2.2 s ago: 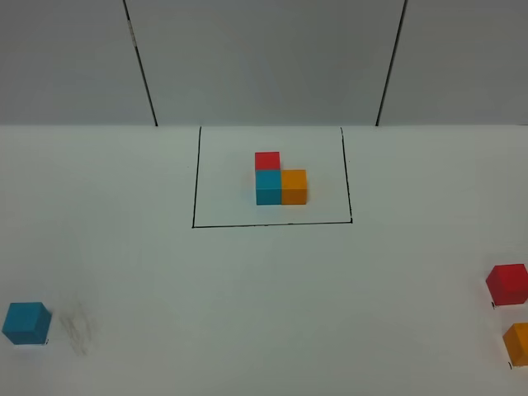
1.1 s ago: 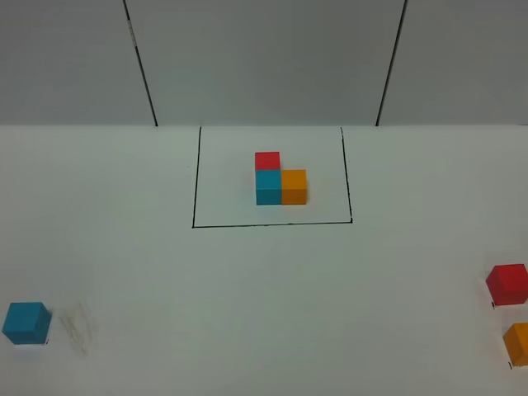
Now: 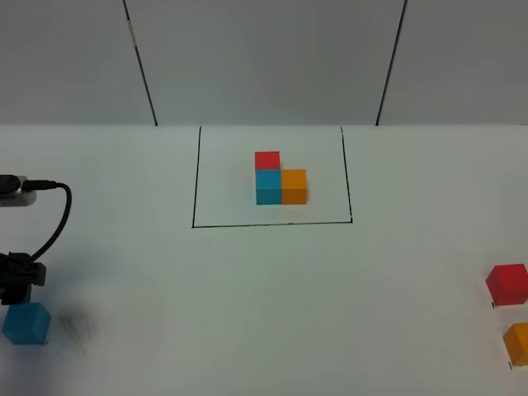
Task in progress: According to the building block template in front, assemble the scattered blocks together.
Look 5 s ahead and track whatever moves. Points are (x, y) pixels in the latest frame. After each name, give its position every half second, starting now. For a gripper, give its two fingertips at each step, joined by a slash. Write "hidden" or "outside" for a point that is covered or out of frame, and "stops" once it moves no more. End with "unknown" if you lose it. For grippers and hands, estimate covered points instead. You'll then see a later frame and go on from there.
blue cube: (27, 323) (27, 323) (27, 323) (27, 322) hidden (220, 271) (238, 294) (245, 298) (246, 304) stops
left gripper: (16, 302)/(0, 302) (43, 322)/(0, 322) (53, 328)/(2, 328) (57, 312)/(37, 308) (124, 278)/(142, 258) (218, 291)/(223, 259) (238, 312)/(242, 282) (245, 317)/(249, 286) (245, 325)/(250, 293) (245, 323)/(255, 289) (244, 293)/(264, 261)

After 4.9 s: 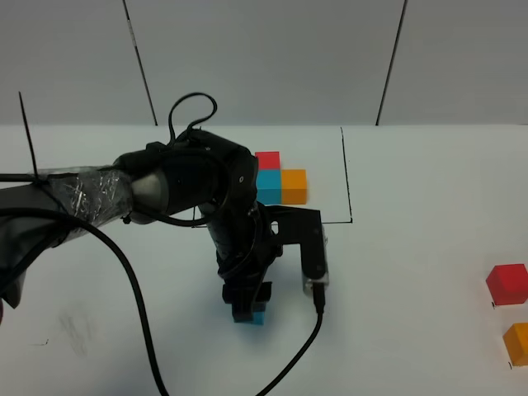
left gripper: (243, 318)/(261, 284) (246, 211)/(276, 190) (126, 106)/(147, 89) (18, 86)/(37, 76) outside outside outside outside outside outside outside

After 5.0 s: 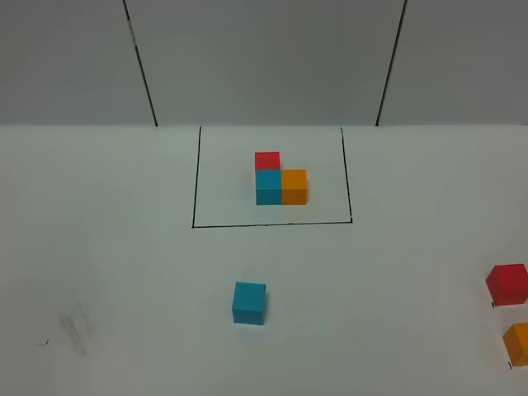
orange cube: (524, 344) (524, 344) (524, 344) (524, 344) (524, 344) (524, 344) (524, 344) (525, 344) (526, 344) hidden (475, 307)
right gripper: outside outside outside outside (516, 322)/(526, 320) (502, 332)/(526, 330) (502, 345)/(526, 341) (511, 354)/(526, 349) (514, 350)/(526, 343) (516, 331)/(523, 316) (475, 337)/(484, 293)

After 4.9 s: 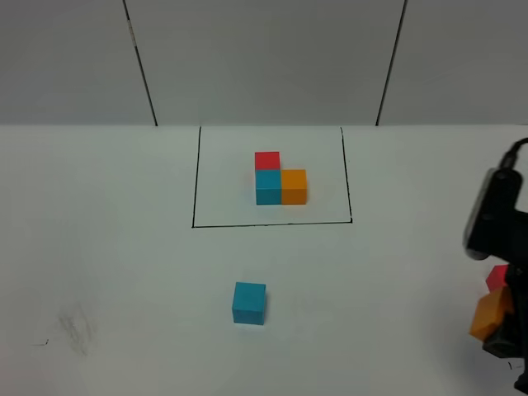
orange cube: (494, 315) (416, 280) (347, 267) (320, 269) (303, 272) (291, 277) (287, 286) (284, 299) (281, 300) (277, 302) (276, 306)
right gripper: (493, 347)/(505, 301) (418, 304)/(420, 267) (351, 288)/(349, 255) (325, 291)/(324, 257) (306, 292)/(305, 259) (291, 297)/(294, 264) (286, 305)/(290, 272) (283, 317)/(287, 285) (280, 318)/(284, 287) (276, 320)/(281, 289) (275, 324)/(280, 293)

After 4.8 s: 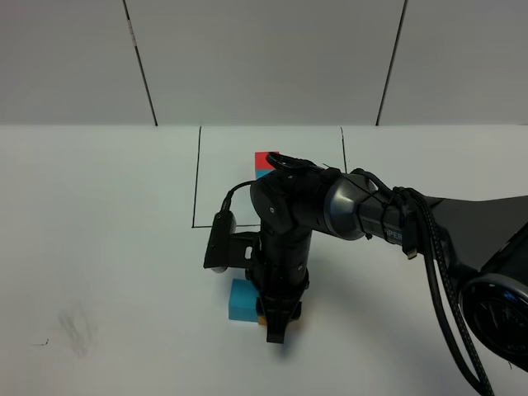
red cube: hidden hidden hidden hidden (508, 285) (508, 285) (508, 285) (508, 285) (508, 285) (505, 283) (495, 256)
right gripper: (274, 323)/(279, 292) (277, 325)/(281, 294) (280, 328)/(283, 295) (313, 279)/(346, 251) (358, 245)/(412, 223) (442, 259)/(488, 250) (496, 263)/(526, 260) (492, 271)/(526, 267) (487, 284)/(526, 279) (485, 290)/(524, 285) (472, 259)/(514, 259)

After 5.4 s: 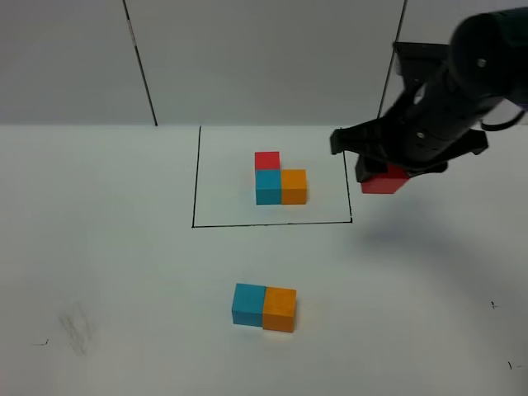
red cube: (384, 176) (312, 192) (280, 223) (258, 237) (259, 246) (260, 253) (255, 263) (255, 271) (256, 279) stops
right gripper: (361, 177)/(404, 174) (290, 190)/(331, 196) (260, 225)/(298, 228) (239, 239)/(277, 243) (241, 249)/(277, 252) (242, 256)/(278, 260) (237, 266)/(272, 270) (237, 275)/(273, 279) (238, 285)/(273, 288) stops

